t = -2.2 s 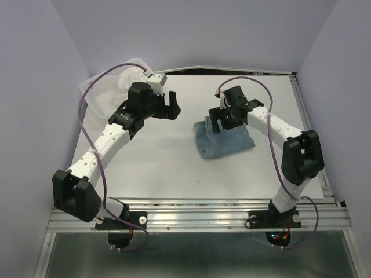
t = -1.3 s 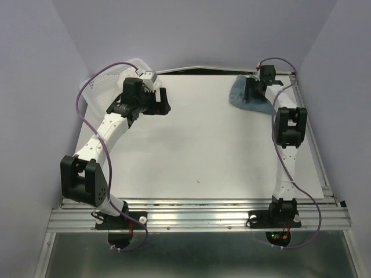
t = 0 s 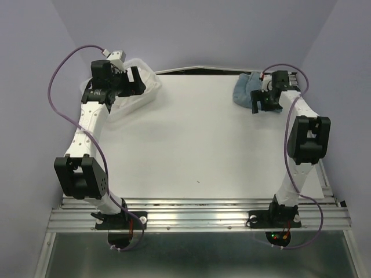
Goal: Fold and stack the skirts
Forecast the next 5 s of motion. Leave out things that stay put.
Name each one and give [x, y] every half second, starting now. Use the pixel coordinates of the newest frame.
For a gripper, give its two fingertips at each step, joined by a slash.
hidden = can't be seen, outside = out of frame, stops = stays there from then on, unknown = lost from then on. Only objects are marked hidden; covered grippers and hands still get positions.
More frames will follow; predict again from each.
white pleated skirt: [134, 88] [134, 88] [135, 87] [139, 81] [171, 65] [185, 129] [183, 158] stops
robot's left gripper: [127, 88]/[145, 87] [118, 88]/[135, 86] [129, 84]/[145, 83] [143, 70]/[143, 70] [174, 36]/[174, 36] [168, 127]/[168, 127] [149, 124]/[153, 133] [162, 128]/[168, 133] [163, 130]/[170, 134] [165, 135]/[168, 137] [163, 135]/[168, 139]
robot's right gripper: [253, 112]/[269, 110] [257, 118]/[273, 117] [257, 116]/[273, 116] [258, 104]/[274, 104] [255, 99]/[271, 99] [253, 107]/[267, 103] [227, 121]/[234, 117] [201, 135]/[206, 132] [196, 141]/[201, 138] [197, 142]/[205, 137] [194, 139]/[203, 135]

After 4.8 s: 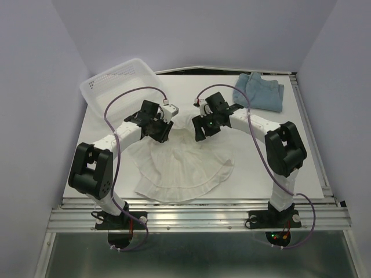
white pleated skirt: [183, 158] [183, 158] [183, 158] [183, 158] [183, 158] [183, 156] [184, 155] [184, 155] [188, 152] [201, 67] [201, 94]
robot's left gripper: [163, 136]/[168, 139] [164, 132]/[170, 136] [165, 131]/[171, 135] [163, 129]/[169, 133] [168, 136]/[172, 138] [163, 122]/[163, 122] [163, 118]/[170, 122] [165, 129]/[170, 132] [165, 124]/[165, 124] [164, 52]/[164, 52] [164, 129]/[164, 129]
robot's right gripper: [196, 140]/[205, 136] [195, 139]/[201, 136] [201, 147]/[205, 145] [203, 145]/[203, 145] [203, 144]/[203, 144] [208, 133]/[208, 133] [210, 135]/[210, 135] [210, 135]/[210, 135] [220, 131]/[220, 131] [234, 54]/[234, 54] [228, 122]/[228, 122]

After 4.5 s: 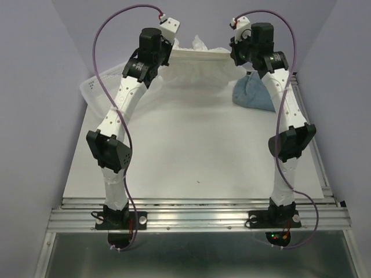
white pleated skirt: [201, 67] [201, 94] [202, 121] [202, 137] [202, 137] [202, 135] [198, 126] [199, 85] [199, 87] [198, 128] [199, 136]
robot's left gripper: [164, 52]/[164, 52] [164, 135]/[164, 135] [165, 140]/[171, 150] [160, 154]/[162, 169] [166, 153]/[165, 166] [168, 158]/[168, 159] [164, 118]/[164, 118] [168, 59]/[168, 59] [168, 79]/[168, 79] [171, 144]/[171, 144] [170, 135]/[170, 135]
robot's right gripper: [234, 54]/[234, 54] [228, 131]/[228, 131] [227, 160]/[231, 149] [235, 171]/[237, 155] [221, 169]/[222, 157] [220, 161]/[220, 161] [227, 117]/[227, 117] [228, 55]/[228, 55] [231, 84]/[231, 84] [226, 141]/[226, 141] [226, 128]/[226, 128]

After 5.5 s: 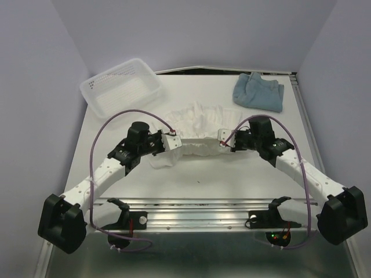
white pleated skirt: [199, 134] [201, 142] [201, 147] [201, 147] [201, 147] [210, 144] [222, 142] stops
robot's left gripper: [169, 140]/[169, 140] [173, 154]/[171, 168] [165, 128]/[171, 138] [160, 127]/[166, 131] [152, 129]/[159, 128] [144, 123]/[152, 121] [162, 125]/[166, 133] [180, 148]/[179, 155] [181, 151]/[179, 159] [185, 156]/[182, 162] [184, 158]/[184, 158]
robot's right gripper: [229, 137]/[229, 137] [235, 168]/[232, 151] [230, 145]/[233, 128] [224, 143]/[230, 131] [185, 152]/[190, 140] [190, 170]/[190, 169] [245, 164]/[246, 146] [241, 165]/[241, 147] [239, 181]/[236, 166] [233, 176]/[232, 170] [236, 170]/[236, 170]

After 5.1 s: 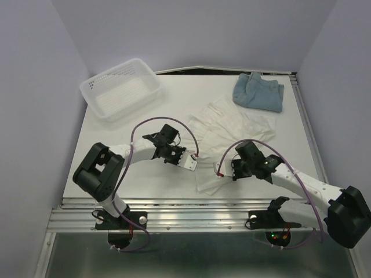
white pleated skirt: [224, 142] [222, 146] [220, 143] [221, 133] [231, 125] [239, 128] [239, 131] [223, 136] [208, 139] stops
robot's left gripper: [182, 160]/[182, 160] [176, 161]/[176, 161] [182, 121]/[182, 121] [202, 87]/[202, 87] [217, 83]/[217, 83] [228, 87]/[228, 87] [219, 95]/[226, 107] [182, 73]/[196, 83] [189, 125]/[197, 129] [195, 136]/[200, 138] [186, 117]/[193, 132]
robot's right gripper: [235, 169]/[235, 169] [236, 167]/[236, 167] [243, 161]/[243, 161] [254, 133]/[254, 133] [261, 138]/[261, 138] [272, 138]/[272, 138] [270, 146]/[270, 146] [240, 156]/[241, 155] [234, 151]/[243, 148] [238, 149]/[242, 149] [237, 134]/[242, 133]

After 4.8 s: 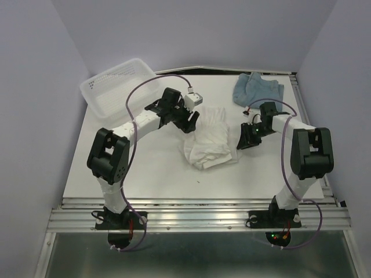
white pleated skirt: [209, 139] [208, 139] [208, 139] [208, 144] [210, 154] [213, 165] [211, 162] [208, 157] stops
robot's left gripper: [187, 121]/[195, 129] [201, 137]/[204, 155] [206, 158]/[206, 172] [206, 161]/[206, 161] [211, 169]/[211, 169] [210, 176]/[210, 176] [210, 153]/[210, 153] [203, 143]/[203, 143] [203, 140]/[204, 144] [203, 117]/[209, 134] [196, 127]/[199, 131]
robot's right gripper: [237, 148]/[240, 148] [219, 123]/[222, 121] [206, 143]/[208, 142] [206, 143]/[208, 143] [208, 155]/[210, 154] [204, 123]/[206, 121] [204, 150]/[205, 150] [204, 152]/[205, 152] [203, 139]/[205, 139] [216, 112]/[221, 112] [217, 131]/[219, 132]

